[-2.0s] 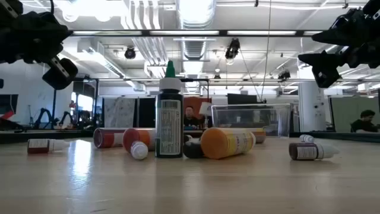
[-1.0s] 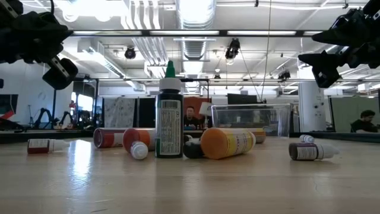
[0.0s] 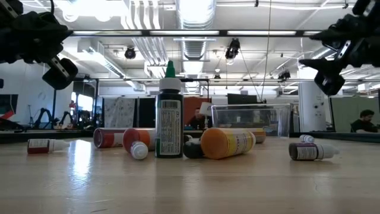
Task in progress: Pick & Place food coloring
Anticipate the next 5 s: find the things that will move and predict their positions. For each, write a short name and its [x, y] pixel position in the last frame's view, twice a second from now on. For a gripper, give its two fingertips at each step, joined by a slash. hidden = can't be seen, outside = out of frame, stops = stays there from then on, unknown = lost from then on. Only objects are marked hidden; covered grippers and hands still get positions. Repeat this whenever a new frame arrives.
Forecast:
large yellow food coloring bottle: [229, 143] [229, 143] [229, 143] [229, 143] [229, 143] [227, 143] [228, 140] [274, 125] [334, 107] hidden hidden
large green food coloring bottle: [169, 115] [169, 115] [169, 115] [169, 115] [169, 115] [169, 115] [159, 115] stops
small dark green dropper bottle: [196, 149] [196, 149] [196, 149] [196, 149] [196, 149] [196, 149] [183, 148] [189, 148] stops
robot's right gripper: [308, 38]/[300, 60] [269, 58]/[273, 77] [289, 100]/[273, 103] [270, 121]/[247, 121] [254, 126]/[232, 124] [262, 151]/[237, 147] [248, 140]/[236, 139] [300, 108]/[293, 110] [363, 91]/[364, 92] outside outside

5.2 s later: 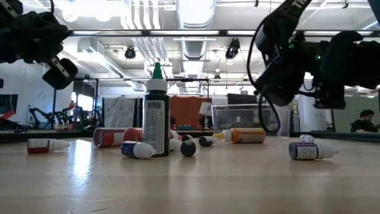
large yellow food coloring bottle: hidden hidden hidden hidden hidden hidden hidden hidden hidden [336, 80] [302, 81]
robot's right gripper: outside outside outside outside outside outside outside outside outside outside [289, 60]/[295, 59]

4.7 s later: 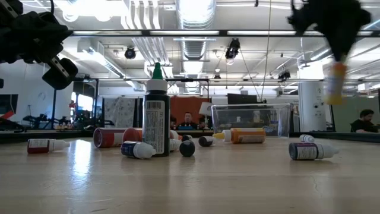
large yellow food coloring bottle: [336, 80] [278, 82] [280, 105] [283, 113] [285, 115] [288, 118] stops
clear plastic bin: [252, 121] [252, 121] [252, 121] [257, 121] stops
robot's right gripper: [337, 61]/[342, 61] [278, 73]/[283, 71] [279, 95]/[283, 95] [281, 103]/[286, 102] [287, 106]/[292, 106] [285, 103]/[291, 102] [252, 80]/[253, 84] [227, 107]/[225, 107] [228, 133]/[224, 130] [232, 144]/[225, 140] [237, 142]/[231, 139]

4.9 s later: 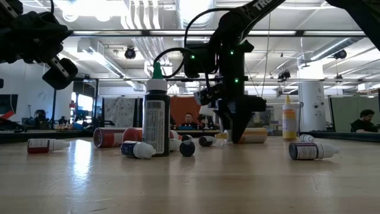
large orange food coloring bottle: [243, 136] [239, 136] [240, 136] [231, 126] [206, 103] [192, 94] [195, 104] [198, 112] [201, 115] [205, 118] [205, 119]
robot's right gripper: [236, 142]/[229, 139] [229, 142]/[225, 139] [228, 142]/[223, 139] [226, 142]/[224, 140] [175, 73]/[181, 76] [182, 97]/[189, 100] [183, 101]/[191, 103] [187, 105]/[194, 108] [192, 108]/[198, 110] [197, 85]/[201, 86] [211, 84]/[215, 86]

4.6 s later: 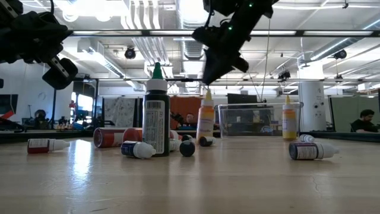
large orange food coloring bottle: [205, 119] [205, 119] [205, 118] [204, 118] [204, 118] [204, 115] [205, 96] [253, 81] [274, 106] [284, 117] [285, 118]
robot's right gripper: [204, 83]/[207, 84] [210, 82]/[214, 85] [209, 101]/[209, 103] [203, 101]/[203, 102] [201, 103]/[202, 104] [203, 104]/[203, 105] [204, 80]/[206, 81] [251, 63]/[256, 64] [272, 98]/[278, 98] [281, 110]/[287, 109] [273, 104]/[284, 103]

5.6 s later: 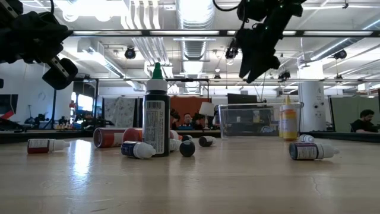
small white-capped dropper bottle: [306, 139] [306, 139] [306, 139] [308, 139] [303, 136] [278, 114] [254, 90] [254, 122] [254, 135] stops
robot's left gripper: [69, 39]/[69, 39] [69, 39]/[69, 39] [69, 39]/[69, 39] [69, 39]/[69, 39] [69, 39]/[69, 39] [69, 39]/[69, 39] [69, 39]/[69, 39] [69, 39]/[69, 39] [71, 29]/[71, 29] [93, 36]/[93, 36] [95, 34]/[95, 34]
robot's right gripper: [241, 78]/[248, 83] [303, 126]/[321, 127] [302, 134]/[321, 134] [300, 140]/[317, 141] [308, 142]/[314, 142] [270, 110]/[273, 110] [251, 85]/[259, 86] [219, 59]/[230, 67] [218, 60]/[228, 67] [217, 59]/[227, 67] [213, 52]/[223, 62]

